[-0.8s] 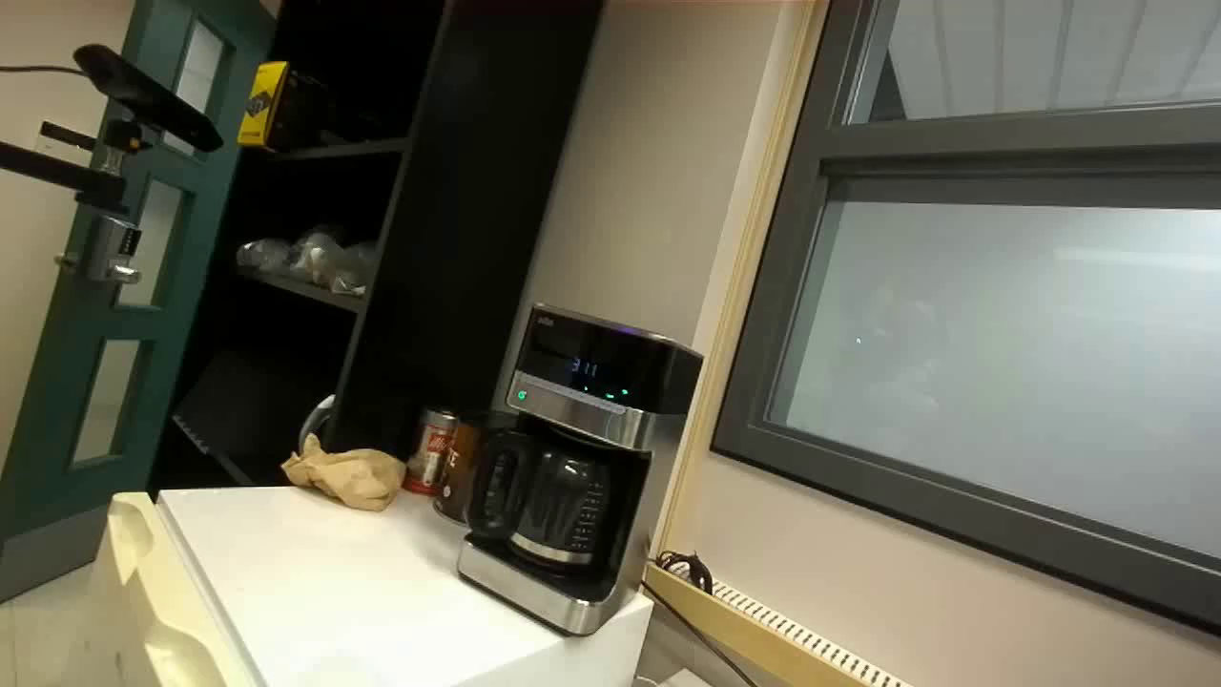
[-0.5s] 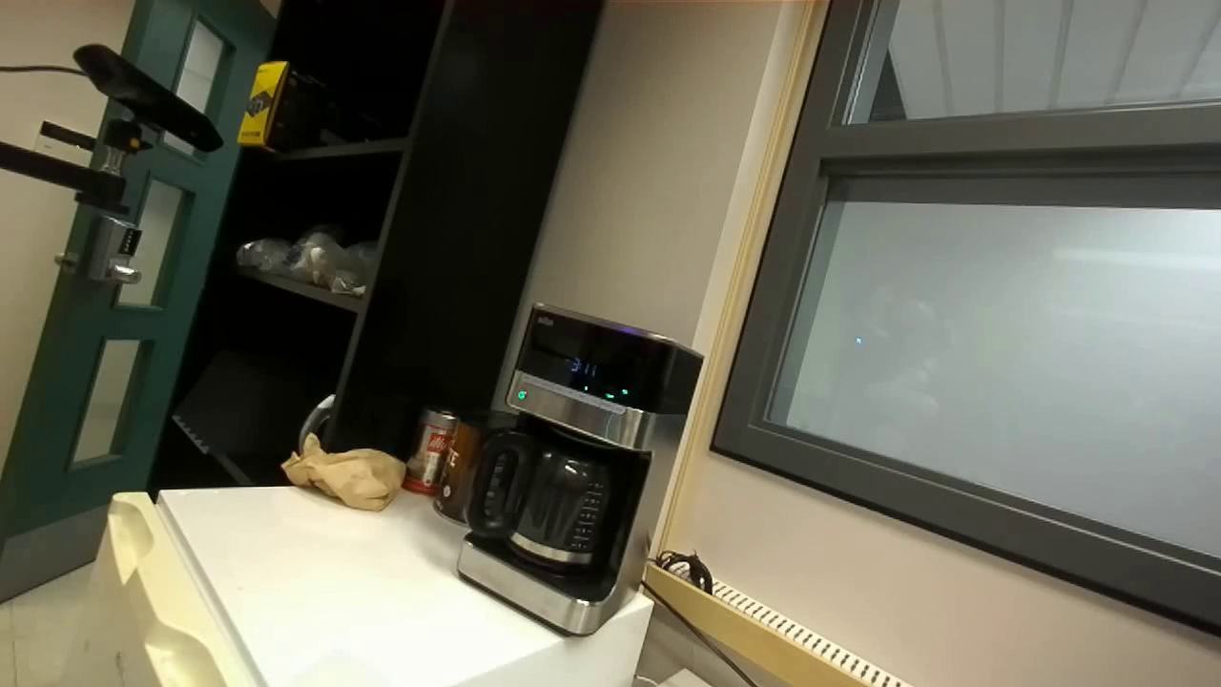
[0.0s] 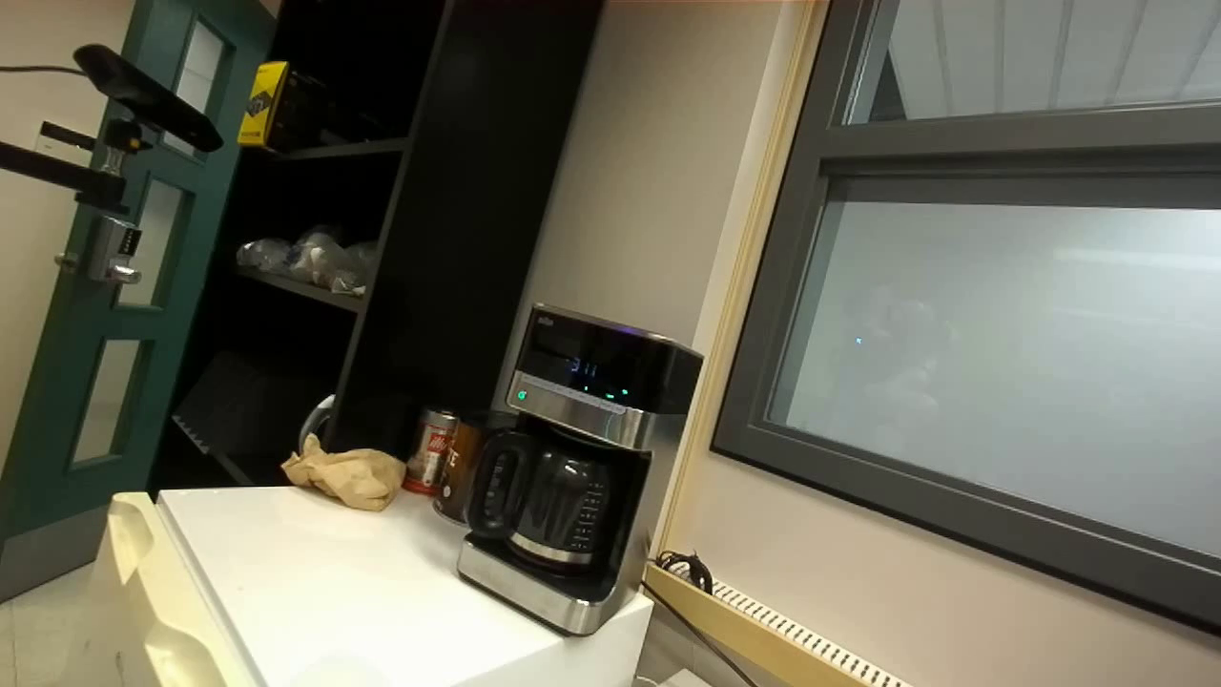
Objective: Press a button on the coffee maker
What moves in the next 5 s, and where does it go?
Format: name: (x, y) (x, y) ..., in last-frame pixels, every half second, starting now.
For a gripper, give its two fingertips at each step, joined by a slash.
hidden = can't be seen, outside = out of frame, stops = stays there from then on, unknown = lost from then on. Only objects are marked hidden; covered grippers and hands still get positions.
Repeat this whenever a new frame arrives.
black two-finger robot gripper: outside outside outside outside (382, 181)/(462, 147) (526, 273)/(547, 268) (584, 340)/(597, 334) (591, 372)/(603, 366) (598, 404)/(610, 398) (604, 416)/(615, 410) (611, 425)/(621, 419)

